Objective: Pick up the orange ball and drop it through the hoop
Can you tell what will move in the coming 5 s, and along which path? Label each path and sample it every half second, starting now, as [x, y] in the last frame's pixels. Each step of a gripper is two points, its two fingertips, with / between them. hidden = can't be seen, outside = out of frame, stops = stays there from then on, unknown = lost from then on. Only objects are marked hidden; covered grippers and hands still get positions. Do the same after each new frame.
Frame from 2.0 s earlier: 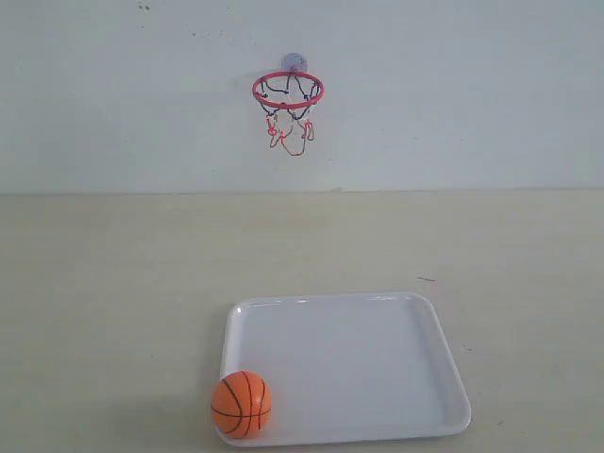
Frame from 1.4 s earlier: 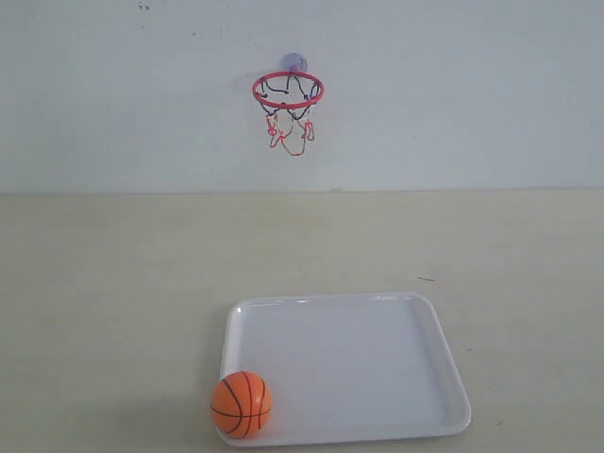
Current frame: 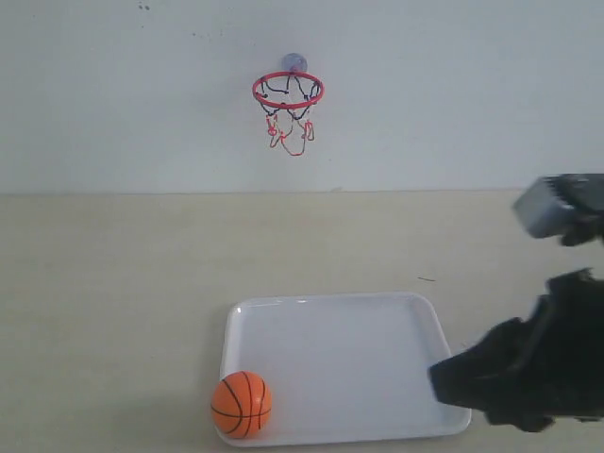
small orange basketball: [241, 404] [241, 404] [241, 404] [241, 404] [304, 258] [314, 120] [300, 64] [297, 52] [287, 48] [285, 84] [280, 167]
robot's right gripper: [445, 384]/[483, 363] [223, 390]/[287, 350] [213, 416]/[277, 381] [212, 420]/[262, 393] [225, 331]/[273, 307] [294, 89]/[335, 93] [278, 56]/[309, 67] [281, 39]/[311, 54] [268, 38]/[300, 51] [264, 38]/[307, 54] [275, 42]/[315, 60]

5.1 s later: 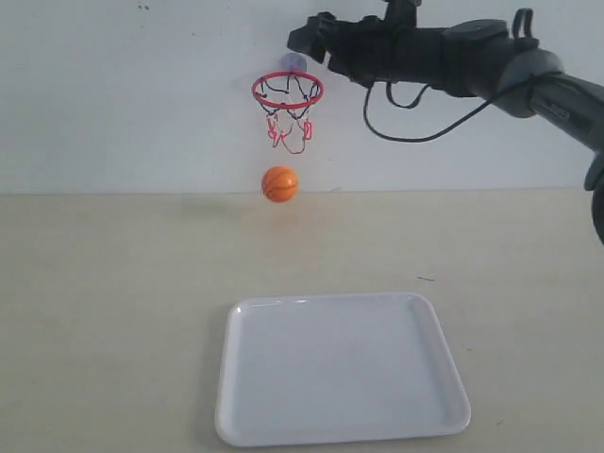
small orange basketball: [279, 184] [236, 202] [205, 215] [199, 220] [209, 231] [224, 249] [232, 261] [232, 254] [232, 243] [233, 232] [230, 235]
robot's right gripper: [295, 41]/[332, 61] [392, 111]/[414, 128] [433, 205]/[434, 206] [412, 358]/[412, 359] outside outside outside outside [521, 405]/[522, 405] [581, 447]/[581, 447] [579, 451]/[579, 451]

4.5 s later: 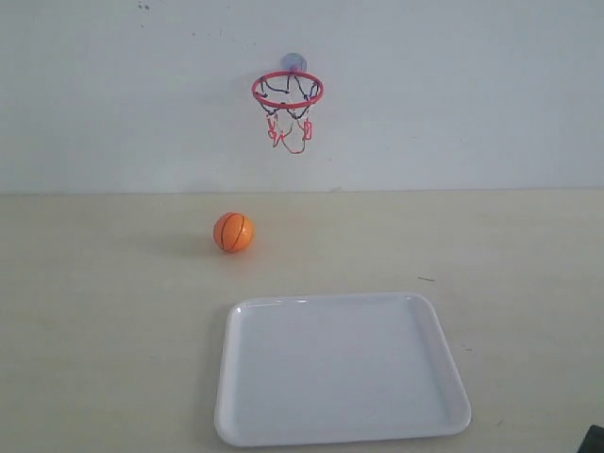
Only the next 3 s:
robot's right gripper: [581, 447]/[581, 447] [579, 451]/[579, 451] outside outside outside stops

